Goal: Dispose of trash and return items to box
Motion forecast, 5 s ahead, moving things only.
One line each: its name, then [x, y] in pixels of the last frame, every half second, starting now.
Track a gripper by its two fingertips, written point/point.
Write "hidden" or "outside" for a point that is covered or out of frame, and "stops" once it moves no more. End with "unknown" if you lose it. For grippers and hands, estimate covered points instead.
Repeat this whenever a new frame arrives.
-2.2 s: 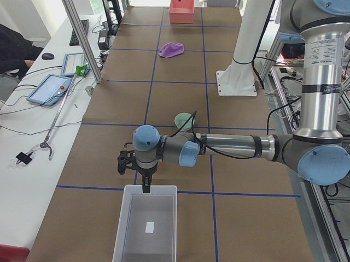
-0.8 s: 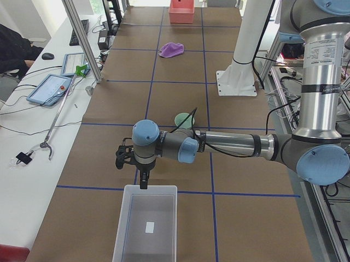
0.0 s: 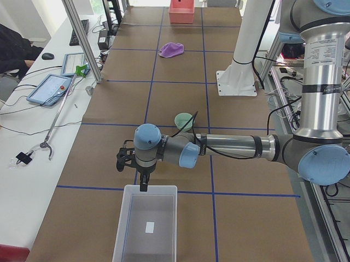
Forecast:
robot's left gripper: [144, 188]/[146, 169] [145, 191]/[147, 172] [143, 192]/[146, 172] [140, 185]/[144, 166] [139, 169]/[140, 151] [139, 165]/[140, 149] [139, 167]/[139, 151] [142, 166]/[142, 150] [149, 165]/[149, 150] [151, 162]/[151, 156] [150, 153]/[150, 153]

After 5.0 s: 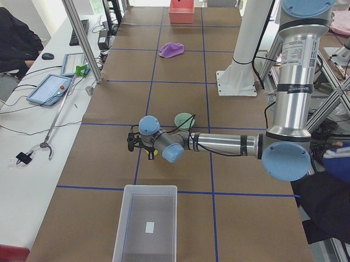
yellow cup: [151, 151] [155, 171] [158, 191] [161, 210] hidden hidden hidden hidden hidden hidden [161, 215]
robot's left gripper: [150, 153]/[150, 152] [141, 155]/[141, 154] [137, 182]/[137, 182] [160, 215]/[160, 214] [157, 219]/[157, 218] [152, 211]/[152, 210] [156, 208]/[156, 207] [160, 217]/[160, 216] [161, 218]/[160, 217] [160, 223]/[160, 217] [158, 227]/[157, 207]

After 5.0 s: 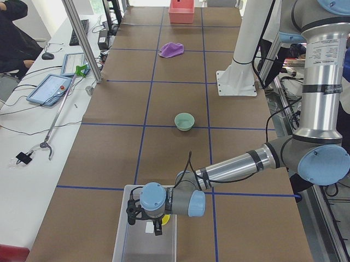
light green bowl: [184, 122] [184, 122] [184, 122] [184, 122] [184, 122] [184, 122] [184, 122] [184, 122] [185, 119] [186, 117] [173, 125]
robot's left gripper: [158, 227]/[156, 206] [143, 193]/[142, 173] [147, 138]/[145, 121] [162, 118]/[159, 105] [168, 126]/[165, 113] [176, 131]/[173, 118] [182, 132]/[180, 119] [185, 133]/[183, 121] [185, 130]/[184, 127] [188, 122]/[188, 122] [178, 119]/[178, 119]

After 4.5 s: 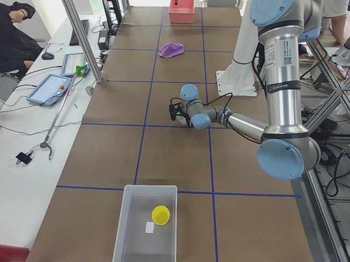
light green bowl: [186, 116] [174, 124] [161, 132] [151, 138] hidden hidden hidden [141, 234] hidden hidden hidden
robot's left gripper: [188, 123]/[188, 123] [179, 119]/[179, 119] [162, 128]/[161, 127] [149, 156]/[149, 156] [147, 190]/[147, 189] [141, 223]/[141, 222] [137, 240]/[137, 240] [141, 253]/[141, 252] [140, 260]/[140, 259] [135, 257]/[135, 257] [136, 254]/[136, 254]

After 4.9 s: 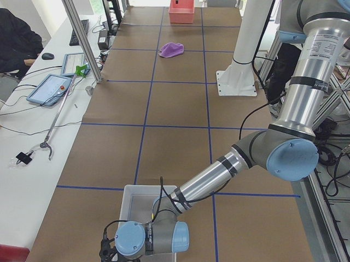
robot's left gripper: [136, 255]/[136, 254] [137, 260]/[136, 247] [130, 254]/[129, 228] [112, 217]/[113, 193] [121, 175]/[119, 155] [131, 164]/[129, 146] [132, 164]/[130, 146] [132, 166]/[130, 147] [133, 166]/[130, 148] [132, 168]/[129, 150] [131, 170]/[129, 152]
robot's right gripper: [176, 6]/[177, 3] [176, 6]/[177, 3] [176, 6]/[177, 3] [176, 6]/[176, 3] [176, 7]/[177, 4] [176, 9]/[177, 6] [174, 23]/[175, 19] [170, 37]/[169, 32] [171, 46]/[170, 41] [171, 50]/[169, 44] [170, 50]/[169, 48]

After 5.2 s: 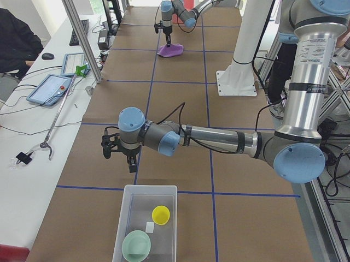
purple cloth: [171, 50] [173, 32] [176, 14] [179, 2] [182, 4] [183, 7] [182, 10] hidden hidden hidden hidden
robot's left gripper: [132, 170]/[129, 152] [131, 168]/[129, 150] [131, 167]/[129, 148] [131, 166]/[129, 148] [131, 167]/[129, 149] [130, 170]/[128, 152] [127, 172]/[126, 154] [126, 169]/[125, 151] [133, 172]/[134, 154] [143, 185]/[145, 166] [144, 185]/[146, 166]
robot's right gripper: [169, 49]/[169, 48] [164, 32]/[163, 32] [167, 4]/[167, 4] outside outside [183, 5]/[183, 5] [183, 5]/[183, 4] [174, 1]/outside outside [167, 2]/outside [171, 6]/[172, 3]

